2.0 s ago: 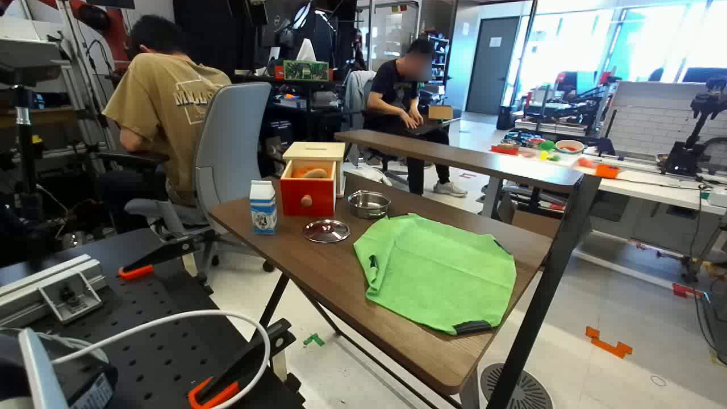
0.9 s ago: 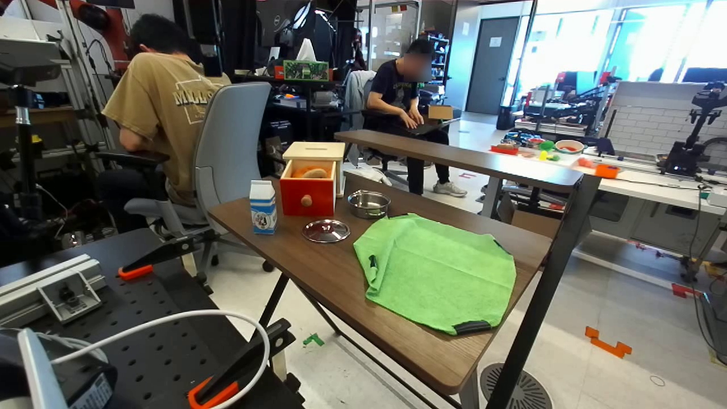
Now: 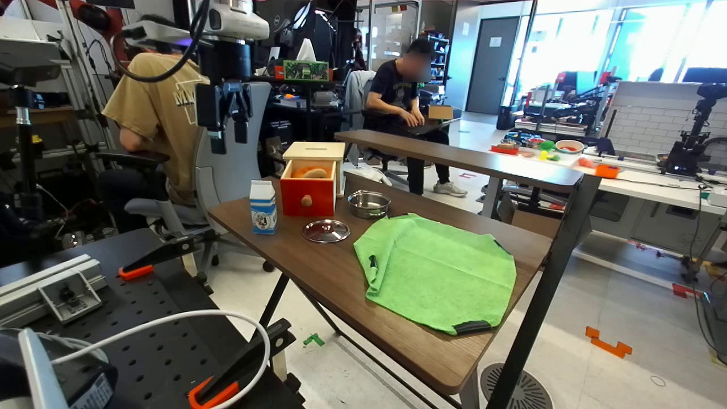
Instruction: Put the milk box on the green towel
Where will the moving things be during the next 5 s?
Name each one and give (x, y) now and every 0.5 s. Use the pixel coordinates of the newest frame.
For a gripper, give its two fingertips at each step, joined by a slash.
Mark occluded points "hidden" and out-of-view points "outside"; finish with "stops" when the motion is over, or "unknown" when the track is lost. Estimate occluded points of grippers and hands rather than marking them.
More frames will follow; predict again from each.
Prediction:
blue and white milk carton: (264, 209) (264, 209) (264, 209) (264, 209) (264, 209) (264, 209) (265, 210) (245, 194) (244, 143) (291, 147) (339, 152)
gripper: (219, 152)/(240, 142) (241, 173)/(257, 162) (258, 185)/(272, 173) (260, 190)/(272, 179) (255, 194)/(266, 183) (253, 206)/(261, 197) (256, 206)/(260, 201) (236, 193)/(240, 187) (237, 141)/(239, 136) (285, 119)/(288, 114) (337, 127)/(340, 123)

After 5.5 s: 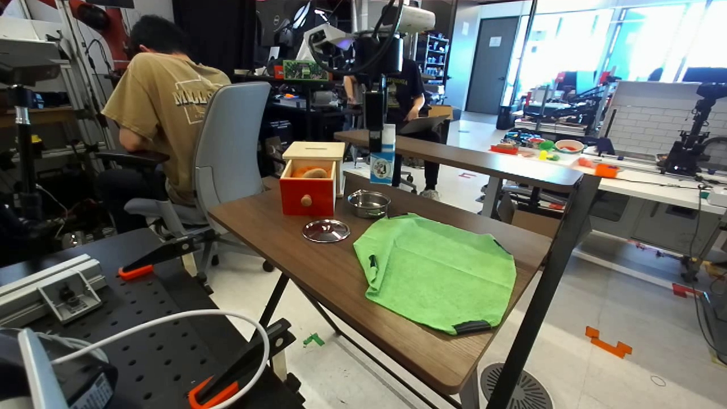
blue and white milk carton: (383, 156) (411, 171) (435, 186) (444, 199) (446, 211) (443, 224) (439, 232) stops
gripper: (374, 152)/(376, 147) (403, 167)/(405, 163) (429, 182)/(430, 178) (441, 192)/(442, 187) (441, 203)/(442, 199) (433, 223)/(434, 218) (433, 227)/(435, 222) (434, 223)/(437, 214) (447, 204)/(446, 198) (425, 141)/(420, 142) (346, 79)/(340, 77)

